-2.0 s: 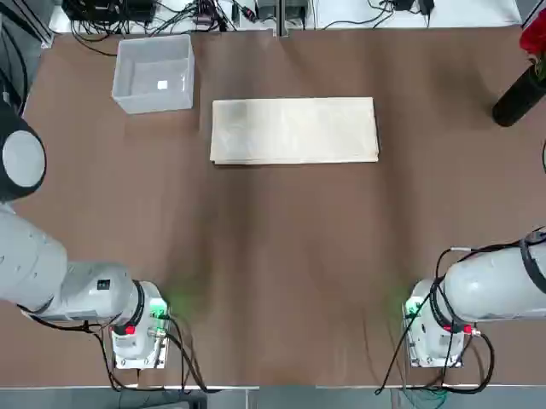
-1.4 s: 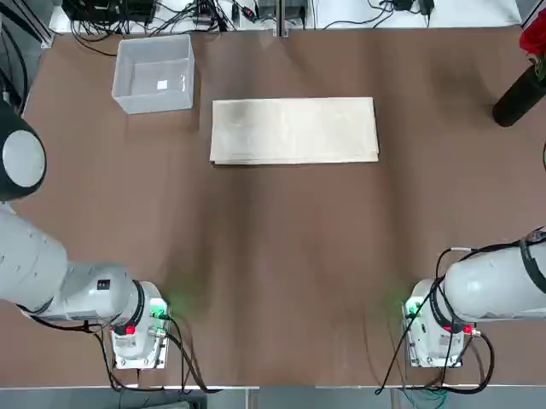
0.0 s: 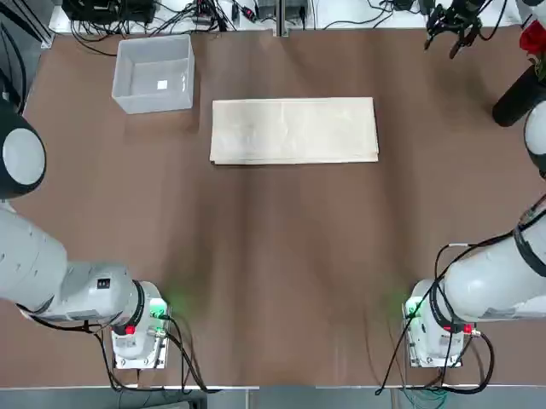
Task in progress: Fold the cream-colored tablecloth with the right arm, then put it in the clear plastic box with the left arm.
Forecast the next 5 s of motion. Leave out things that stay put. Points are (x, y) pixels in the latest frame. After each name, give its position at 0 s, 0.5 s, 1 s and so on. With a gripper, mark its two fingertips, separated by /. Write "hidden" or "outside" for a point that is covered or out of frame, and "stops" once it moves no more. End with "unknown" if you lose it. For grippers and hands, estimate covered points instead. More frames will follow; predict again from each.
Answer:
right gripper: (426, 49)/(451, 59) (409, 72)/(431, 84) (394, 84)/(414, 95) (383, 93)/(402, 103) (372, 106)/(391, 115) (366, 114)/(385, 124) (364, 119)/(381, 130) (360, 120)/(378, 131) (359, 122)/(377, 133) stops

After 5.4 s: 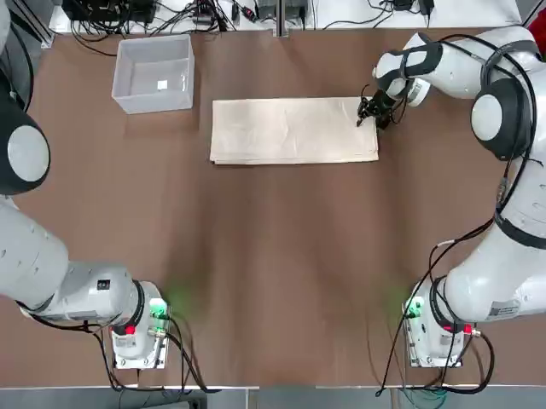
cream-colored tablecloth: (294, 131) (294, 130) (294, 130) (294, 130) (294, 130) (294, 130) (295, 130) (296, 130) (311, 126) stops
right gripper: (357, 127)/(376, 133) (358, 124)/(375, 129) (363, 122)/(373, 127) (365, 123)/(371, 126) (367, 124)/(370, 125) (367, 125)/(369, 126) (368, 122)/(370, 123) (370, 115)/(373, 116) (380, 94)/(382, 95) (381, 84)/(384, 84) (375, 74)/(377, 75)

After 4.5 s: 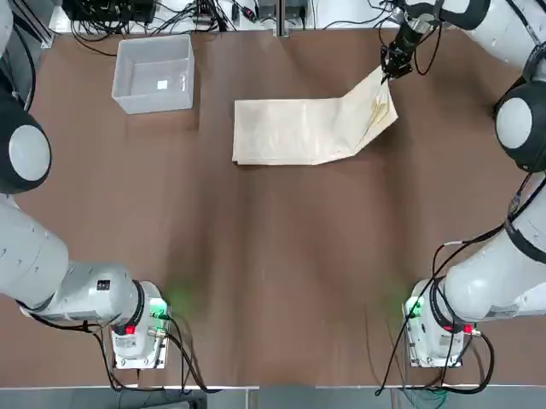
cream-colored tablecloth: (317, 124) (313, 124) (308, 121) (302, 119) (298, 120) (296, 123) (293, 126) (291, 128) (289, 127) stops
right gripper: (381, 84)/(384, 84) (375, 74)/(377, 75) (369, 61)/(371, 62) (361, 54)/(364, 55) (356, 57)/(359, 58) (349, 65)/(352, 66) (338, 79)/(340, 79) (326, 87)/(329, 87) (318, 85)/(320, 85) (316, 70)/(319, 70) (312, 73)/(315, 73)

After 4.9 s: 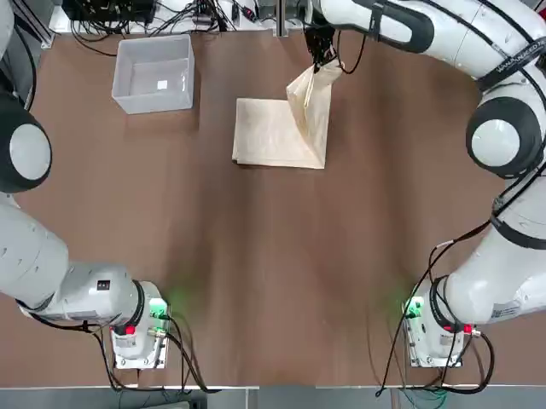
cream-colored tablecloth: (288, 123) (284, 125) (281, 127) (278, 129) stops
right gripper: (314, 72)/(317, 72) (305, 78)/(307, 78) (296, 83)/(298, 83) (288, 87)/(290, 87) (285, 90)/(287, 90) (283, 94)/(286, 94) (279, 100)/(281, 101) (277, 98)/(281, 102) (273, 90)/(280, 98) (284, 77)/(297, 91) (305, 61)/(325, 79)

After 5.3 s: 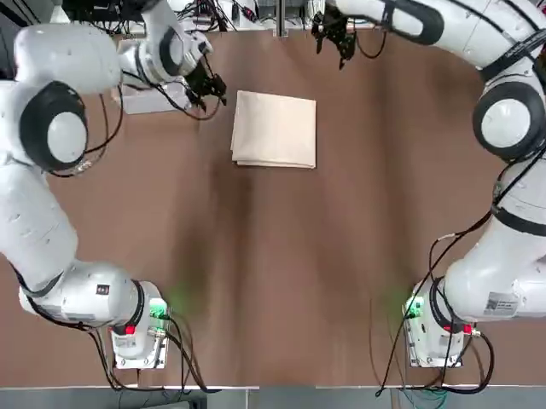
cream-colored tablecloth: (275, 130) (275, 130) (275, 130) (275, 130) (276, 129) (276, 128) (272, 126) (268, 125) (260, 127) (260, 130) (266, 133)
left gripper: (225, 105)/(206, 112) (240, 114)/(223, 122) (247, 116)/(230, 124) (250, 119)/(234, 126) (256, 116)/(239, 124) (253, 116)/(241, 121) (247, 111)/(240, 114) (241, 107)/(238, 108) (234, 106)/(231, 107) (237, 104)/(234, 105) (252, 104)/(250, 105)
right gripper: (317, 54)/(340, 69) (344, 30)/(370, 43) (371, 16)/(397, 28) (403, 7)/(428, 19) outside outside outside outside outside outside outside

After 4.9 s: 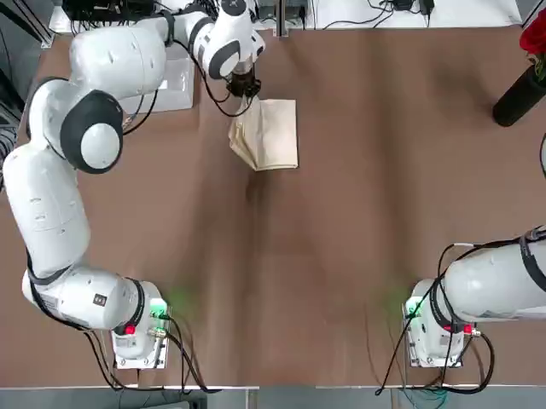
cream-colored tablecloth: (265, 133) (267, 134) (269, 133) (273, 133) (276, 134) (277, 131) stops
left gripper: (250, 103)/(247, 104) (260, 106)/(258, 107) (270, 105)/(267, 106) (279, 108)/(276, 108) (288, 110)/(285, 111) (293, 100)/(285, 102) (299, 89)/(285, 93) (278, 71)/(260, 77) (262, 78)/(242, 86) (258, 105)/(242, 113) (257, 114)/(243, 123)

